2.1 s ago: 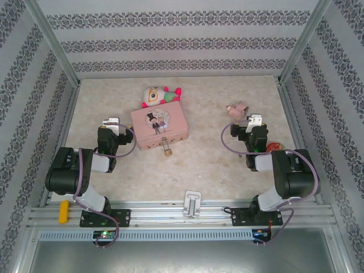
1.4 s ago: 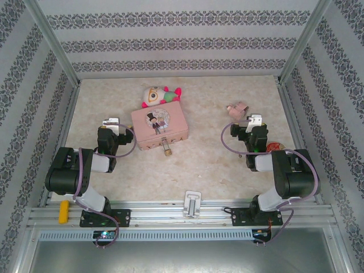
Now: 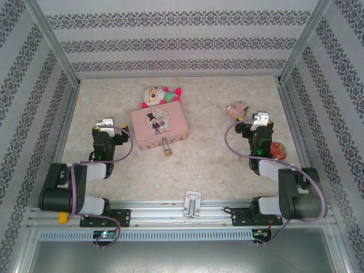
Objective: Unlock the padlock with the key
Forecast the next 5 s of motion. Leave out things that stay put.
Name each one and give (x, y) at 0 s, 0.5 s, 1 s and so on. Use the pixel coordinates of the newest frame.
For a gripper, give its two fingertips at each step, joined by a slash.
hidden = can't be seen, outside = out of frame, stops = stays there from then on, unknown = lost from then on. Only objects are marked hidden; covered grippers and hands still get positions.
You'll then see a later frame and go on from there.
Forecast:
small silver key: (240, 156) (240, 156) hidden hidden hidden hidden hidden hidden hidden hidden (183, 130)
robot's left gripper: (103, 126)/(123, 125) (85, 123)/(106, 117) (118, 123)/(137, 121) (132, 126)/(149, 123) (131, 123)/(148, 121) (127, 123)/(145, 120) (127, 123)/(145, 120) (127, 123)/(145, 120) (125, 123)/(144, 120) (134, 118)/(152, 118) (159, 118)/(169, 121)
robot's right gripper: (242, 118)/(262, 120) (242, 126)/(262, 130) (235, 137)/(248, 140) (242, 157)/(250, 160) (240, 158)/(246, 160) (240, 156)/(244, 157) (237, 156)/(241, 158) (239, 157)/(240, 157) (226, 147)/(227, 147) (201, 135)/(201, 135) (188, 135)/(188, 135)

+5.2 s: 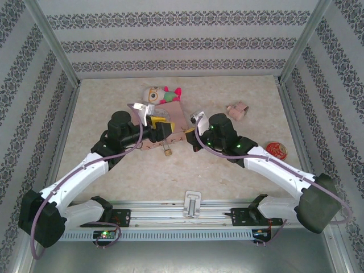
robot's left gripper: (166, 120)/(174, 125) (176, 127)/(181, 130) (178, 129)/(180, 130) (179, 128)/(180, 128) (173, 124)/(173, 124) (165, 123)/(166, 123) stops
robot's right gripper: (185, 134)/(185, 134) (182, 134)/(182, 134) (182, 134)/(182, 134) (182, 135)/(182, 135) (186, 131)/(190, 128) (173, 137)/(180, 131) (165, 136)/(172, 128) (165, 129)/(170, 124) (165, 128)/(170, 123) (166, 133)/(172, 127) (165, 131)/(172, 125)

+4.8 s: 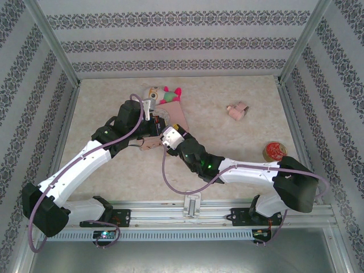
small silver key: hidden hidden hidden hidden (182, 123) (176, 130) (171, 134) (170, 133) (171, 131) (169, 126) (169, 123)
robot's left gripper: (166, 124)/(166, 124) (166, 124)/(166, 124) (166, 123)/(166, 123) (161, 122)/(168, 121) (150, 115)/(163, 116) (162, 118)/(172, 125) (171, 126)/(174, 130) (173, 129)/(175, 130) (173, 127)/(173, 127) (168, 121)/(168, 121) (168, 119)/(168, 119)
robot's right gripper: (166, 133)/(172, 126) (166, 128)/(172, 123) (167, 125)/(168, 124) (174, 125)/(174, 125) (185, 124)/(185, 124) (179, 132)/(179, 132) (175, 135)/(175, 135) (173, 135)/(173, 135) (173, 134)/(174, 132) (178, 129)/(180, 129) (172, 124)/(173, 124)

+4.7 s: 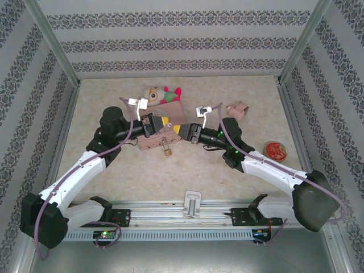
small silver key: (169, 124) (168, 122) (167, 121) (166, 120) (166, 120) (170, 121) (182, 131) (193, 146) (198, 153) stops
robot's left gripper: (168, 119)/(168, 119) (168, 118)/(168, 118) (167, 117)/(167, 117) (166, 116)/(166, 116) (167, 115)/(167, 115) (162, 114)/(167, 113) (147, 122)/(161, 117) (151, 147)/(171, 146) (157, 150)/(172, 149) (160, 148)/(172, 147) (161, 148)/(170, 147)
robot's right gripper: (174, 128)/(176, 128) (170, 122)/(171, 122) (169, 121)/(170, 121) (168, 122)/(169, 122) (168, 121)/(168, 121) (169, 122)/(169, 122) (185, 136)/(185, 136) (197, 150)/(197, 150) (199, 156)/(200, 156) stops

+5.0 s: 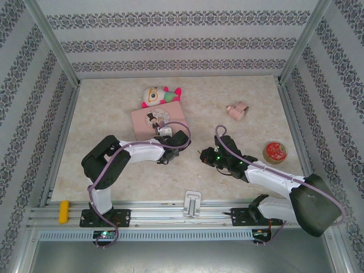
small silver key: (200, 152) (200, 152) (196, 153) (189, 160) (184, 159) (184, 158) (184, 157) (184, 156) (185, 156) stops
robot's left gripper: (161, 148)/(170, 147) (163, 149)/(169, 148) (167, 149)/(172, 148) (176, 150)/(181, 149) (177, 150)/(182, 148) (177, 150)/(182, 148) (178, 149)/(182, 148) (179, 149)/(183, 147) stops
robot's right gripper: (201, 155)/(201, 155) (201, 155)/(201, 155) (198, 156)/(198, 156) (190, 162)/(190, 162) (186, 162)/(186, 162) (185, 160)/(185, 160) (185, 160)/(185, 160) (185, 159)/(185, 159) (186, 156)/(186, 156) stops

